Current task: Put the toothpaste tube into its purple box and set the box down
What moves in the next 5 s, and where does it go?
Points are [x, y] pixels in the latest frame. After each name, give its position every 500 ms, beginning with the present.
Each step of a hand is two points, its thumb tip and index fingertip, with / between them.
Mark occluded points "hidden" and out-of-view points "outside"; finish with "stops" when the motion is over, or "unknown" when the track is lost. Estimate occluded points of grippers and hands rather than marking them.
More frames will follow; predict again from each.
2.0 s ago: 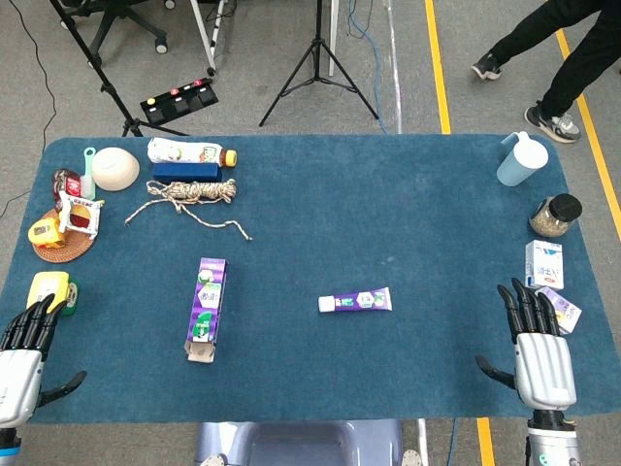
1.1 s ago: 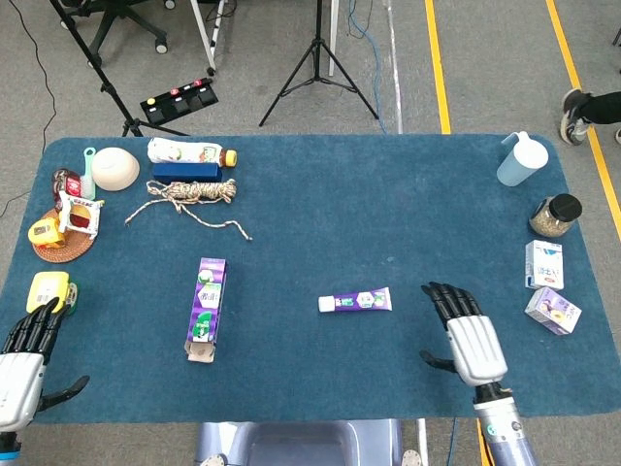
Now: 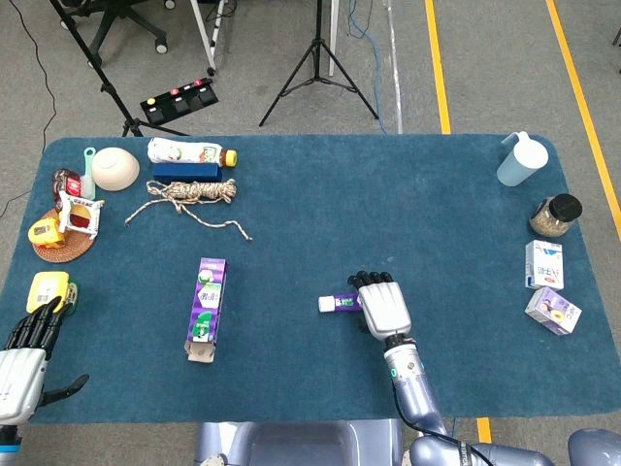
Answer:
purple toothpaste tube with white cap: [355, 301] [355, 301] [355, 301] [355, 300] [351, 300] [357, 295] [369, 287] [378, 281] [385, 276] stops
left robot hand: [88, 376]/[71, 304] [85, 374]/[67, 302] [87, 373]/[69, 301] [88, 373]/[71, 300] [93, 364]/[79, 292] [116, 338]/[119, 275] [160, 316]/[198, 284] [218, 307]/[245, 304] [222, 303]/[247, 303] [206, 305]/[239, 295] [197, 306]/[238, 296]
right robot hand: [360, 323]/[349, 280] [362, 320]/[351, 282] [361, 316]/[355, 286] [360, 310]/[357, 287] [356, 310]/[353, 289] [362, 305]/[360, 284] [373, 297]/[372, 276] [382, 291]/[381, 270] [387, 286]/[388, 265] stops

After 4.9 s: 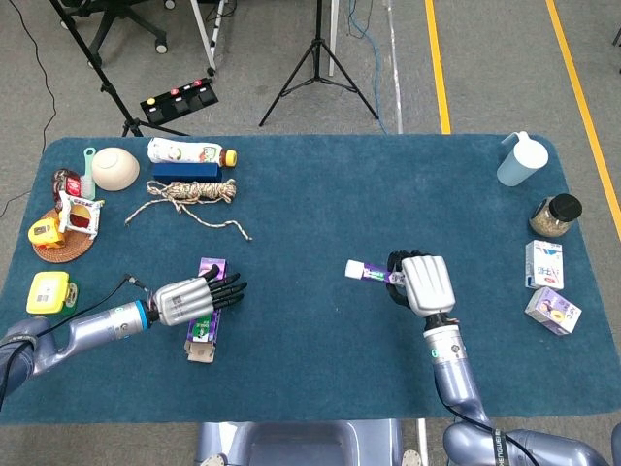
purple toothpaste tube with white cap: [387, 276] [386, 278] [374, 285] [351, 291] [332, 289] [319, 287] [310, 287] [306, 286] [313, 283] [318, 283] [320, 284]
long purple toothpaste box: [207, 309] [200, 302] [186, 284] [192, 266] [212, 262] [228, 261] [242, 260] [253, 259] [252, 260] [252, 261] [256, 264]
left robot hand: [199, 307]/[243, 296] [188, 304]/[222, 294] [173, 290]/[198, 266] [180, 273]/[199, 242] [195, 274]/[216, 237] [208, 276]/[231, 234] [223, 275]/[245, 233] [235, 277]/[256, 233] [233, 276]/[255, 233] [233, 277]/[255, 234] [238, 279]/[258, 236]
right robot hand: [389, 286]/[390, 265] [388, 289]/[389, 267] [376, 295]/[376, 273] [355, 301]/[351, 279] [335, 299]/[330, 276] [324, 296]/[318, 273] [315, 297]/[308, 272] [310, 295]/[303, 270] [318, 293]/[311, 267] stops

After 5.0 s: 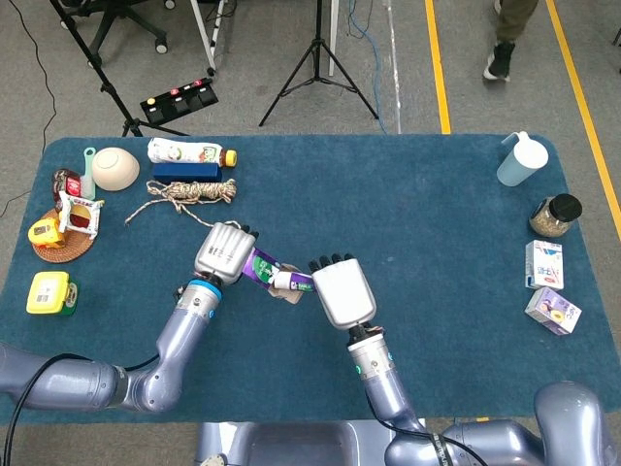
purple toothpaste tube with white cap: [320, 284] [321, 283] [312, 281] [306, 278] [303, 271] [315, 255] [336, 239] hidden hidden hidden hidden
long purple toothpaste box: [256, 264] [264, 269] [270, 267] [276, 266] [283, 268] [293, 266] [299, 257] [297, 252] [287, 254] [280, 261] [285, 265]
left robot hand: [238, 279]/[258, 236] [246, 284]/[267, 242] [253, 284]/[272, 240] [261, 286]/[279, 242] [272, 290]/[285, 247] [286, 288]/[295, 247] [296, 278]/[304, 240] [294, 274]/[299, 236] [276, 274]/[285, 236] [257, 278]/[276, 228] [249, 273]/[266, 207]
right robot hand: [322, 291]/[311, 264] [314, 292]/[308, 268] [306, 290]/[299, 269] [300, 287]/[292, 267] [297, 279]/[283, 241] [307, 260]/[288, 203] [329, 243]/[312, 184] [336, 245]/[323, 188] [357, 239]/[344, 183] [395, 232]/[384, 179] [416, 236]/[403, 182]

